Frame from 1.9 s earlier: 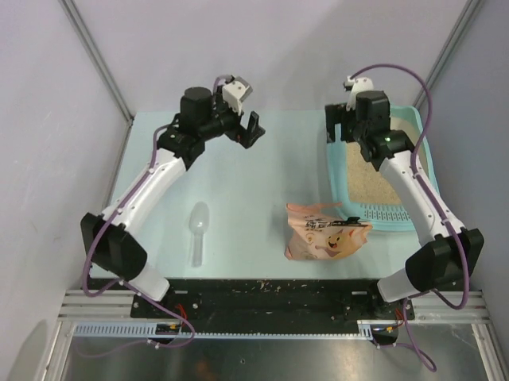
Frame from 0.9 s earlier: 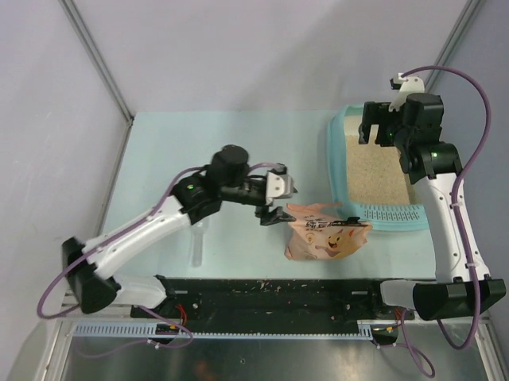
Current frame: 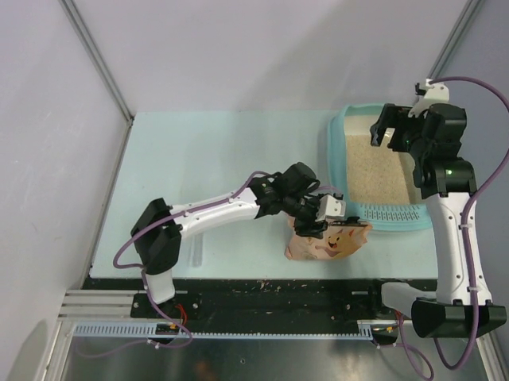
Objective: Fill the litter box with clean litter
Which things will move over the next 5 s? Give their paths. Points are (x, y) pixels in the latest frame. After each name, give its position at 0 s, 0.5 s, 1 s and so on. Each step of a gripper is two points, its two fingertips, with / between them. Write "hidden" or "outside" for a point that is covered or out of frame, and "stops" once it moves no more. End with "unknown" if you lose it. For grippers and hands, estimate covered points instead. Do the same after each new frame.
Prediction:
orange cat litter bag: (324, 234) (317, 233) (276, 202) (273, 186) (271, 170) (269, 162) stops
black bag clip: (350, 222) (337, 212) (294, 180) (289, 164) (285, 149) (283, 142) (283, 143) (283, 144) (283, 141) (287, 195) (286, 236)
robot's left gripper: (324, 222)/(322, 237) (306, 217)/(306, 217) (265, 183)/(265, 183) (261, 152)/(261, 152) (260, 140)/(264, 152) (237, 146)/(245, 158) (237, 149)/(246, 160) (237, 149)/(246, 160) (237, 149)/(246, 160) (235, 150)/(244, 162) (235, 164)/(244, 174)
robot's right gripper: (373, 128)/(405, 130) (368, 131)/(396, 132) (347, 129)/(369, 124) (304, 150)/(317, 132) (300, 144)/(304, 122) (287, 152)/(289, 134) (282, 145)/(284, 133) (282, 143)/(283, 139) (282, 140)/(282, 139) (287, 193)/(287, 192) (284, 233)/(284, 232)

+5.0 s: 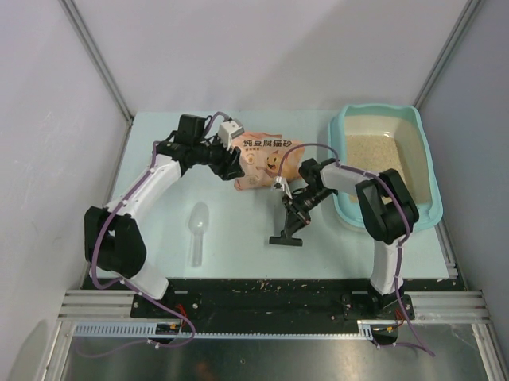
robot's left gripper: (235, 164)/(244, 174) (235, 163)/(244, 174) (213, 133)/(233, 142) (225, 141)/(241, 134) (250, 130)/(252, 129) (252, 123)/(252, 123) (251, 126)/(251, 126) (229, 111)/(242, 122) (248, 114)/(255, 143) (254, 139)/(254, 139) (261, 160)/(261, 160)
robot's right gripper: (284, 235)/(284, 235) (278, 232)/(279, 227) (277, 182)/(281, 169) (292, 137)/(314, 124) (297, 136)/(319, 124) (289, 130)/(304, 117) (270, 133)/(273, 128) (266, 123)/(266, 123) (262, 126)/(262, 126) (266, 136)/(269, 130) (287, 118)/(304, 109)

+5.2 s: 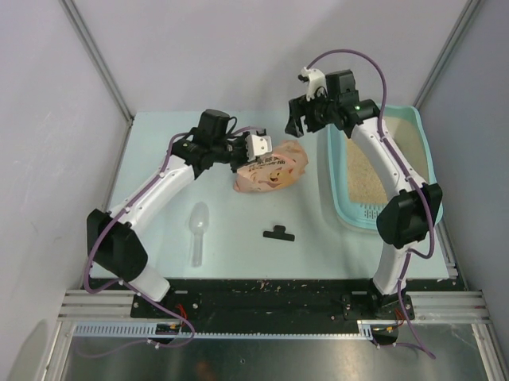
orange cat litter bag: (270, 169) (270, 169) (270, 169) (270, 169) (270, 170) (270, 170) (270, 171) (273, 171) (277, 164) (277, 158) (277, 153)
robot's left gripper: (260, 160)/(260, 160) (261, 159)/(261, 159) (260, 159)/(260, 159) (260, 159)/(260, 159) (260, 160)/(260, 160) (259, 162)/(259, 162) (260, 161)/(260, 161) (262, 160)/(262, 160) (266, 140)/(266, 140) (267, 134)/(268, 138) (268, 126)/(270, 146)
robot's right gripper: (287, 131)/(304, 122) (286, 150)/(303, 144) (289, 153)/(310, 145) (307, 141)/(331, 133) (287, 154)/(309, 147) (289, 164)/(311, 155) (310, 156)/(332, 149) (315, 160)/(318, 159) (316, 158)/(316, 158) (315, 158)/(316, 157) (312, 152)/(317, 151)

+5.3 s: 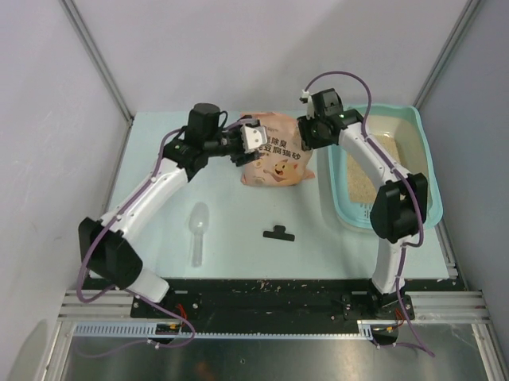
clear plastic scoop: (198, 230) (198, 230) (198, 230) (198, 230) (198, 231) (198, 232) (200, 224) (210, 168) (219, 128) (224, 113) (226, 107)
robot's left gripper: (260, 134)/(264, 154) (239, 153)/(249, 173) (210, 174)/(227, 190) (194, 212)/(215, 219) (191, 217)/(212, 219) (195, 221)/(211, 222) (200, 219)/(214, 219) (211, 145)/(221, 144) (222, 107)/(226, 107) (225, 96)/(227, 99) (230, 91)/(231, 95)
robot's right gripper: (303, 149)/(314, 146) (313, 136)/(324, 134) (295, 129)/(311, 124) (317, 107)/(338, 100) (313, 119)/(336, 108) (316, 120)/(340, 108) (314, 121)/(338, 109) (283, 131)/(303, 117) (246, 144)/(254, 131) (243, 136)/(240, 128) (229, 135)/(228, 125)

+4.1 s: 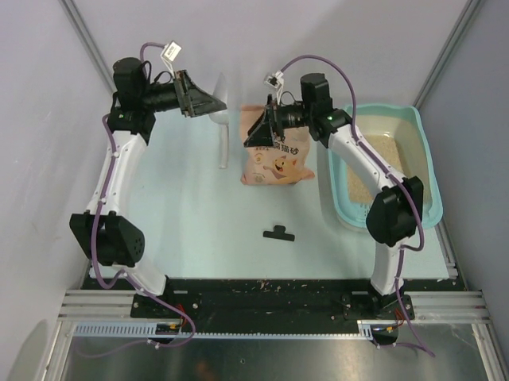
clear plastic scoop: (222, 117) (224, 111) (227, 106) (227, 99) (235, 106) (258, 132) (262, 136) (262, 139) (262, 140) (271, 135) (281, 129)
robot's left gripper: (223, 104)/(226, 105) (227, 93)/(229, 96) (230, 90)/(231, 94) (230, 82)/(232, 87) (223, 90)/(228, 95) (221, 88)/(238, 108) (235, 106)/(245, 124) (249, 117)/(253, 128) (255, 130)/(255, 130) (250, 137)/(250, 137) (255, 124)/(255, 124)
robot's right gripper: (245, 144)/(248, 133) (238, 134)/(237, 125) (228, 137)/(227, 126) (222, 136)/(220, 128) (237, 133)/(239, 129) (294, 137)/(296, 130) (292, 129)/(293, 122) (288, 136)/(289, 128) (289, 144)/(290, 137) (314, 112)/(332, 98) (318, 107)/(329, 113)

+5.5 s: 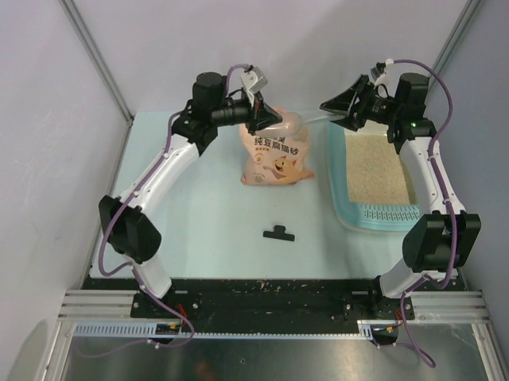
orange cat litter bag: (274, 147) (274, 147) (274, 147) (274, 147) (274, 147) (275, 148) (276, 149) (277, 154) (278, 158) stops
clear plastic scoop: (294, 123) (306, 119) (313, 118) (315, 119) (317, 121) (320, 117) (323, 111) (320, 113) (316, 126) (313, 137) (307, 147)
robot's left gripper: (281, 118)/(281, 118) (295, 113)/(295, 113) (301, 114)/(301, 114) (302, 117)/(302, 117) (301, 116)/(304, 122) (266, 96)/(277, 117) (268, 111)/(274, 127) (270, 128)/(270, 128) (271, 141)/(271, 141) (272, 142)/(272, 142) (274, 146)/(274, 146)
robot's right gripper: (321, 106)/(327, 117) (327, 103)/(332, 113) (328, 103)/(332, 110) (328, 104)/(331, 109) (327, 109)/(329, 111) (361, 85)/(364, 85) (344, 94)/(348, 93) (316, 103)/(321, 100) (313, 118)/(318, 116) (309, 126)/(314, 123) (309, 137)/(314, 136)

